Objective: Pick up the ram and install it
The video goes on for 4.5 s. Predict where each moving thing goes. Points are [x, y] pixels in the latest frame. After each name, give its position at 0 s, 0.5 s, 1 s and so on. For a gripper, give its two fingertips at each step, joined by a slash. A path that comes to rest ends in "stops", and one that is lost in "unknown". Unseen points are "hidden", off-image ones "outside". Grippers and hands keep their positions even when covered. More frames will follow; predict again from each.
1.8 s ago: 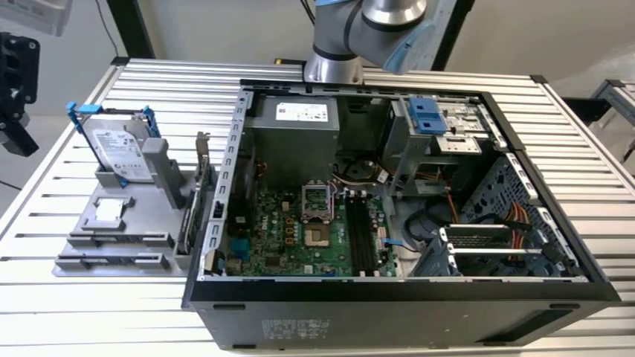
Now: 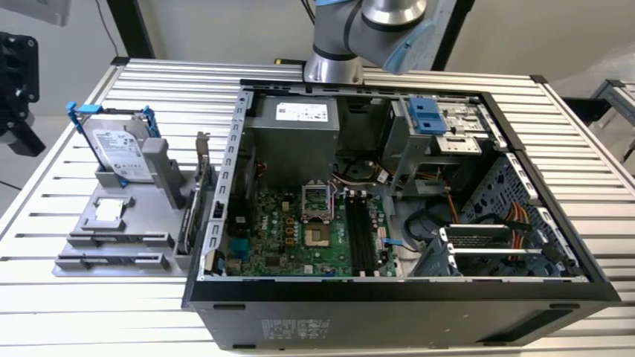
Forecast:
gripper: [33, 149]/[33, 149] [34, 149]/[34, 149] [33, 149]/[33, 149] [33, 149]/[33, 149] [33, 149]/[33, 149] [33, 149]/[33, 149] [33, 149]/[33, 149] [33, 149]/[33, 149] [41, 111]/[7, 173] [40, 111]/[7, 173]

